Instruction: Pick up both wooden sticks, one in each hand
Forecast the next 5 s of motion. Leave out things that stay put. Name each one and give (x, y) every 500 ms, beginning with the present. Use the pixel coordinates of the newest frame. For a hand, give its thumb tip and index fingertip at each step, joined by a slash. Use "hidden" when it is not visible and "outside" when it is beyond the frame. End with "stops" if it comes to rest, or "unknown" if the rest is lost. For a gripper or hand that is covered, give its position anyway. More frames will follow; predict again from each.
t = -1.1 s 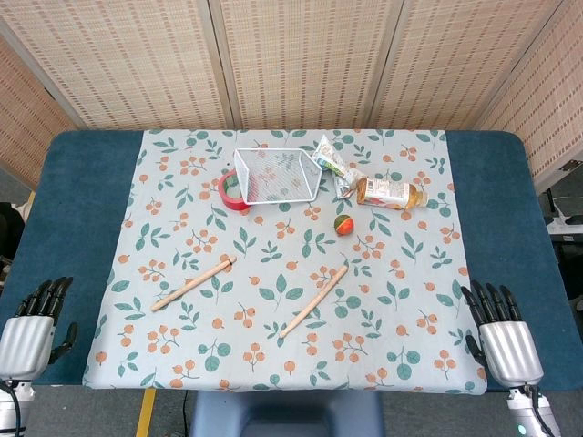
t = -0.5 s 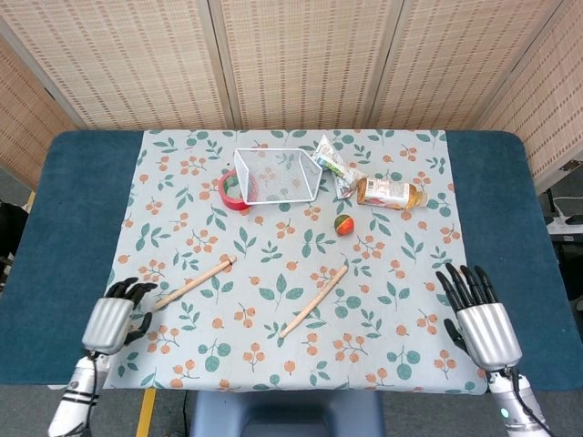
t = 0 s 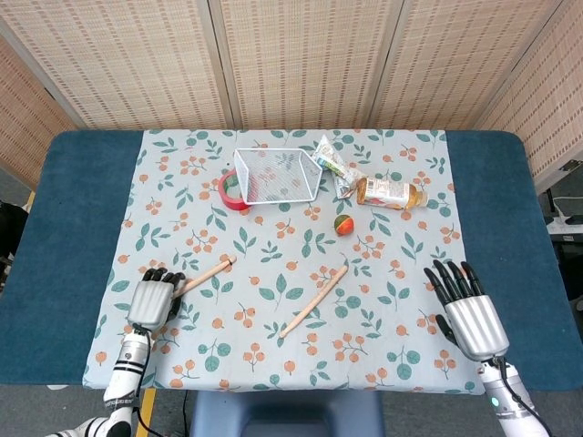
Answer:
wooden stick: (193, 284) (193, 284) (190, 282) (175, 278) (154, 273) (149, 271) (148, 271) (145, 269) (159, 271) (195, 273) (212, 283)
wooden stick: (314, 302) (314, 302) (314, 302) (314, 302) (314, 302) (320, 303) (326, 307) (322, 302) (305, 290) (269, 281) (266, 279)
left robot hand: (179, 299)/(183, 275) (182, 295)/(184, 275) (180, 292)/(182, 273) (165, 290)/(166, 272) (140, 289)/(142, 271) (135, 288)/(136, 270) (134, 287)/(135, 270) (130, 287)/(131, 270) (146, 290)/(147, 273) (182, 290)/(185, 273) (198, 299)/(201, 282)
right robot hand: (437, 315)/(425, 269) (441, 317)/(428, 269) (436, 317)/(422, 271) (394, 313)/(381, 278) (330, 308)/(319, 290) (320, 304)/(313, 289) (323, 304)/(317, 288) (325, 302)/(319, 284) (312, 293)/(307, 273) (274, 285)/(272, 265) (271, 283)/(271, 262)

